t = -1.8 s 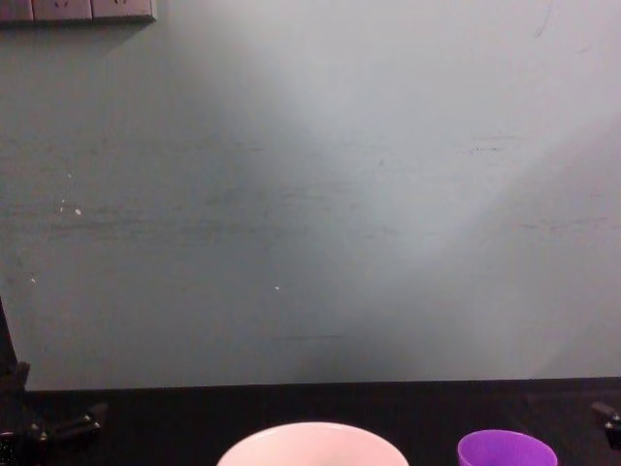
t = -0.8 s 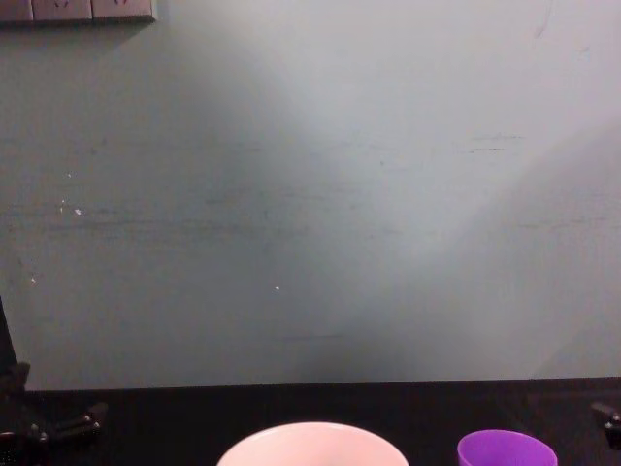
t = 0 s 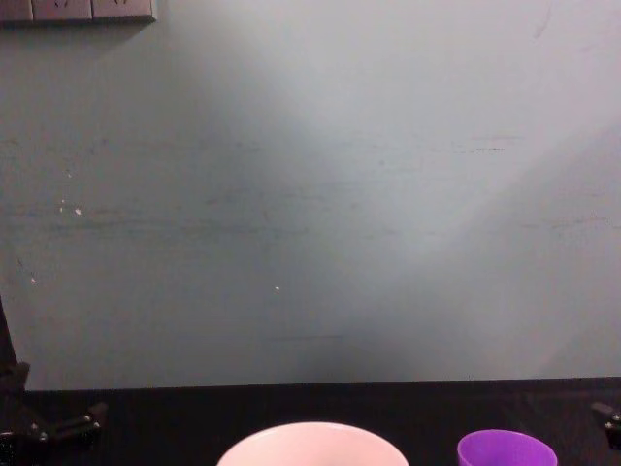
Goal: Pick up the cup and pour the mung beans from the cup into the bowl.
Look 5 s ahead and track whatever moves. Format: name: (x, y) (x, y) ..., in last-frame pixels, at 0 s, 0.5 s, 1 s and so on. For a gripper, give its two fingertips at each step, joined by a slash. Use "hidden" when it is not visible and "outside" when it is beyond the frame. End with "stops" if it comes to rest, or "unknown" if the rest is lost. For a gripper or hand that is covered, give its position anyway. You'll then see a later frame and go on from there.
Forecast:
purple plastic cup: (506, 456) (506, 456) (506, 456) (506, 456) (506, 456) (506, 456) (506, 453) (493, 442) (483, 399) (476, 372) (476, 372)
robot's right gripper: (598, 412)/outside (598, 412)/outside (597, 464)/outside outside outside/(558, 464) outside/(524, 460) outside/(513, 456) (442, 447)/(491, 419) (429, 362)/(478, 336) stops

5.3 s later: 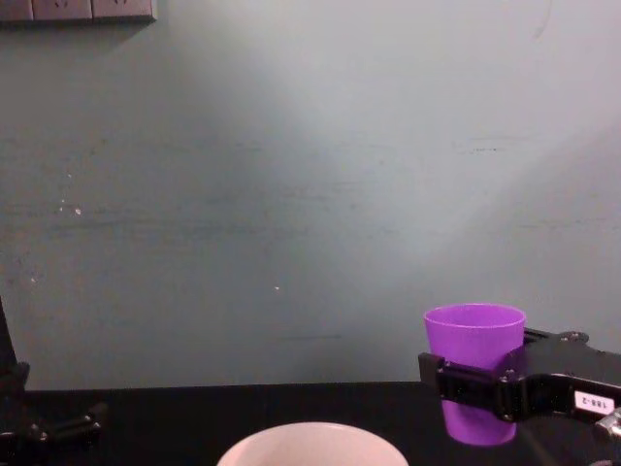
purple plastic cup: (476, 372) (476, 372) (476, 372) (476, 372) (476, 372) (476, 372) (476, 372) (476, 372) (472, 371) (453, 369) (428, 365)
robot's right gripper: (427, 362)/(476, 336) (427, 361)/(476, 336) (427, 362)/(476, 336) (427, 362)/(476, 336) (427, 362)/(476, 336) (427, 362)/(476, 336) (427, 361)/(476, 336) (427, 362)/(476, 336) (427, 362)/(476, 336) (406, 369)/(453, 327) (384, 386)/(421, 326)

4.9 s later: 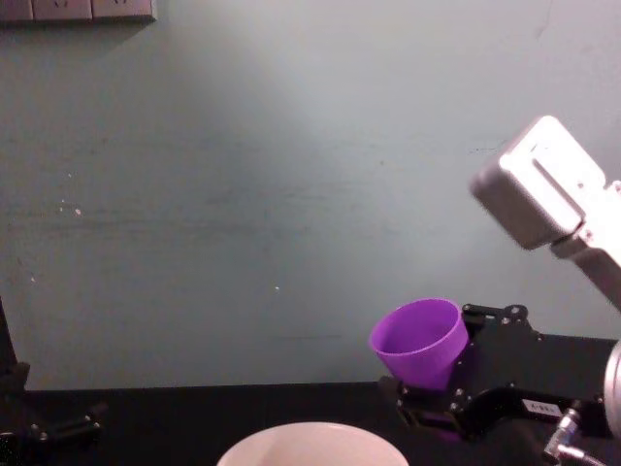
purple plastic cup: (433, 366) (409, 363) (393, 369) (383, 374) (375, 381) (368, 389) (361, 396) (356, 400) stops
robot's right gripper: (388, 383)/(427, 327) (371, 392)/(400, 325) (362, 403)/(381, 330) (353, 411)/(364, 335) (349, 421)/(354, 342) (346, 424)/(342, 345) (344, 436)/(334, 357) (346, 436)/(331, 358) (344, 434)/(326, 359) stops

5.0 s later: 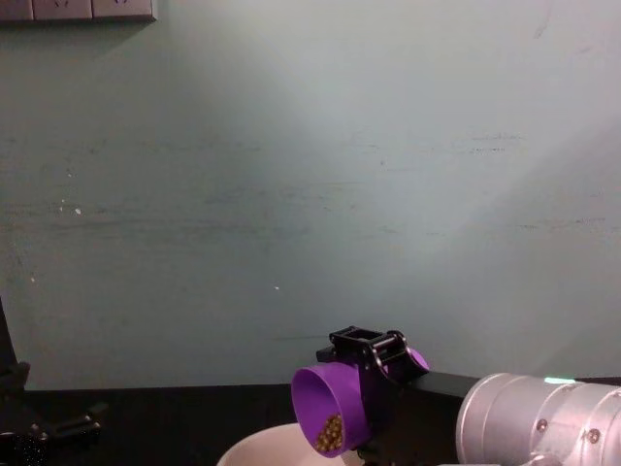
purple plastic cup: (354, 399) (357, 397) (361, 395) (364, 394) (363, 393) (362, 392) (365, 390) (369, 388) (372, 387) stops
mung beans: (331, 433) (332, 432) (337, 431) (340, 430) (339, 432) (338, 433) (340, 432) (344, 431) (348, 432) stops
robot's right gripper: (345, 435)/(325, 360) (347, 432)/(325, 358) (354, 429)/(332, 356) (356, 427)/(331, 355) (353, 429)/(328, 357) (352, 427)/(327, 355) (356, 426)/(330, 353) (362, 421)/(335, 350) stops

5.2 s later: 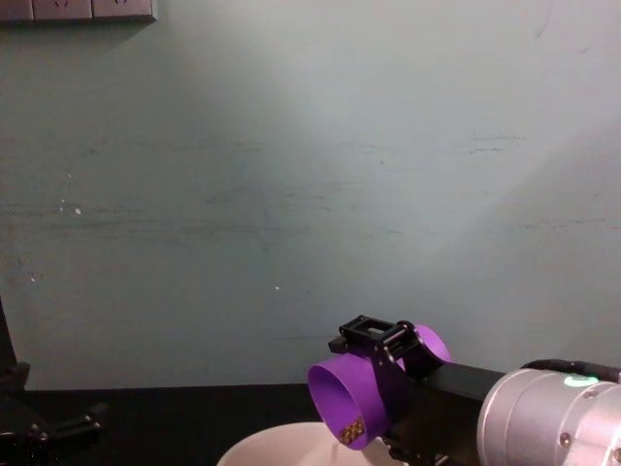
purple plastic cup: (376, 386) (373, 385) (368, 384) (361, 386) (353, 387) (350, 385) (361, 373) (387, 348) (421, 337) (449, 354) (473, 372)
robot's right gripper: (368, 419)/(338, 350) (366, 417)/(333, 350) (363, 417)/(328, 351) (358, 418)/(319, 355) (355, 414)/(306, 361) (354, 412)/(300, 364) (357, 404)/(313, 346) (374, 378)/(366, 301) (396, 367)/(417, 292) (404, 376)/(447, 317) (426, 373)/(479, 337)

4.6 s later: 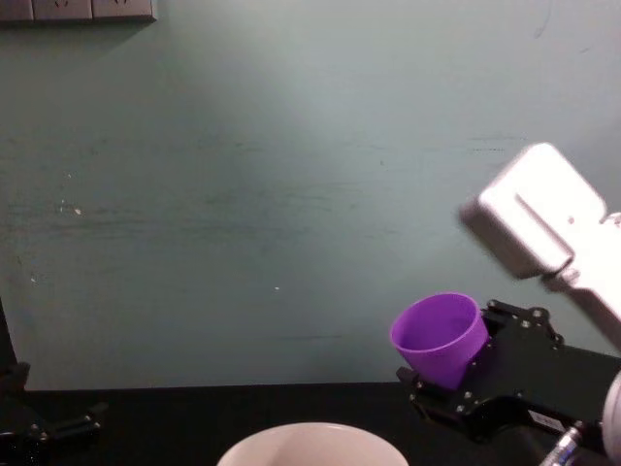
purple plastic cup: (454, 358) (478, 376) (485, 400) (484, 425) (485, 437) (485, 445) (485, 452) stops
robot's right gripper: (407, 373)/(454, 320) (432, 374)/(485, 342) (437, 391)/(489, 365) (436, 425)/(487, 399) (441, 444)/(491, 416) (437, 453)/(486, 425) (430, 463)/(499, 424) (429, 452)/(498, 414) (431, 381)/(501, 348) (508, 339)/(582, 316) (557, 402)/outside

